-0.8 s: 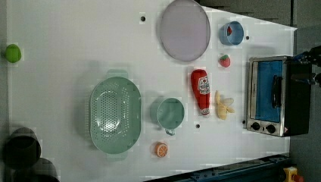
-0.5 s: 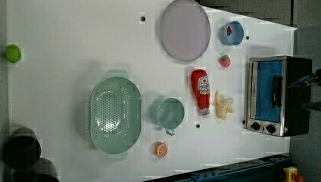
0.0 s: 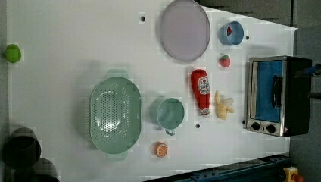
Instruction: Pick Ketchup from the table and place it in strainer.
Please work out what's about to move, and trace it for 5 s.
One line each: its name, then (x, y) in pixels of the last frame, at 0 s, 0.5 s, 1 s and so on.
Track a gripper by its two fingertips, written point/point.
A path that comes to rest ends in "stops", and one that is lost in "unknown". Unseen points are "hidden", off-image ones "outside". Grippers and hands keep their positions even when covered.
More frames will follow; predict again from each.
red ketchup bottle: (201, 90) (201, 90) (201, 90) (201, 90) (205, 91) (214, 92) (223, 94) (231, 93) (215, 98) (165, 111) (142, 112)
robot gripper: (295, 75)/(307, 95) (251, 77)/(266, 82) (232, 83)/(244, 86) (213, 89)/(222, 90) (206, 94)/(214, 92) (211, 96)/(223, 94) (216, 99)/(231, 95) (220, 99)/(237, 96) (202, 103)/(221, 100) (157, 111)/(176, 107) (145, 106)/(165, 105)

